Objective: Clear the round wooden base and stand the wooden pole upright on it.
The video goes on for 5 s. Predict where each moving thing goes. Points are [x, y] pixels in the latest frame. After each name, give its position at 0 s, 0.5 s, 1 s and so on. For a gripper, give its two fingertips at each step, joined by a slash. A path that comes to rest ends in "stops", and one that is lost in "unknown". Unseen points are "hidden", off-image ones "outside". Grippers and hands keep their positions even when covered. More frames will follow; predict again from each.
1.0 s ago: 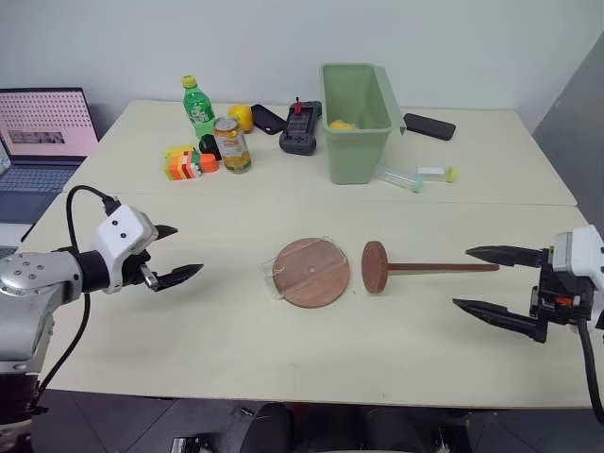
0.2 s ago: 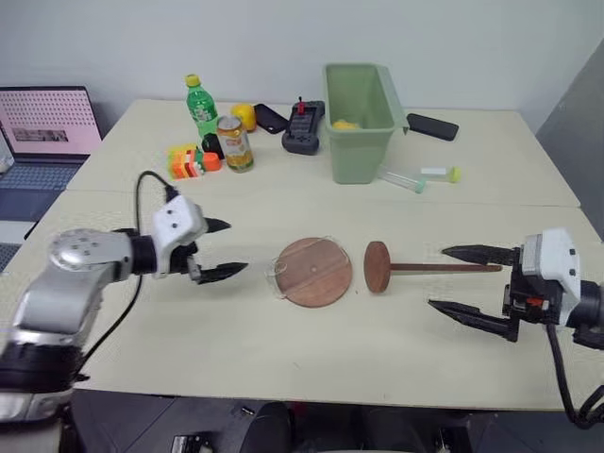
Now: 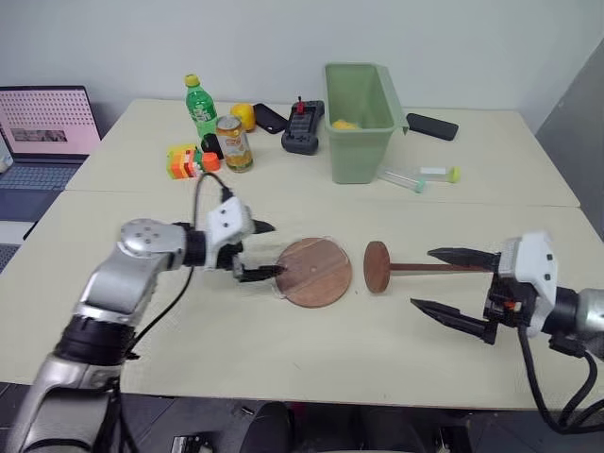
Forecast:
clear phone case: [306, 267] [306, 267] [304, 264] [295, 251] [166, 217] [111, 254] stops
wooden pole with round top: [404, 267] [404, 267] [404, 267] [404, 267] [404, 267] [404, 267] [404, 267] [404, 267] [404, 267] [399, 258] [394, 247]
left gripper: [286, 268]/[276, 228] [322, 292]/[318, 255] [320, 280]/[317, 266] [307, 261]/[304, 254] [184, 217]/[186, 213] [133, 241]/[135, 236] [196, 206]/[167, 188] [323, 278]/[322, 243] [340, 290]/[338, 254] [338, 294]/[336, 259] [332, 295]/[329, 260]
right gripper: [410, 299]/[427, 253] [399, 309]/[419, 262] [395, 317]/[411, 265] [393, 317]/[404, 262] [332, 294]/[336, 240] [294, 283]/[297, 231] [327, 268]/[333, 216] [419, 294]/[419, 247] [420, 289]/[421, 253] [422, 272]/[423, 251] [420, 254]/[421, 245]

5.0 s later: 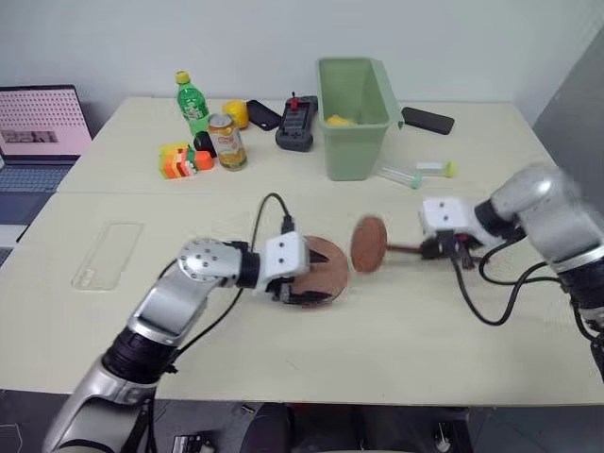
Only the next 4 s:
wooden pole with round top: [394, 247] [345, 107] [299, 124] [286, 158] [287, 172] [288, 177] [285, 182] [302, 180] [300, 182]
left gripper: [332, 295]/[329, 260] [277, 265]/[272, 232] [251, 279]/[243, 248] [253, 288]/[246, 255] [252, 290]/[245, 258] [252, 287]/[245, 254] [251, 286]/[244, 253] [251, 285]/[245, 252] [253, 281]/[247, 248]
right gripper: [420, 254]/[421, 245] [336, 186]/[344, 175] [292, 194]/[297, 184] [283, 214]/[289, 205] [285, 222]/[291, 213] [286, 224]/[292, 215] [284, 228]/[290, 219] [293, 226]/[298, 218] [293, 249]/[302, 235]

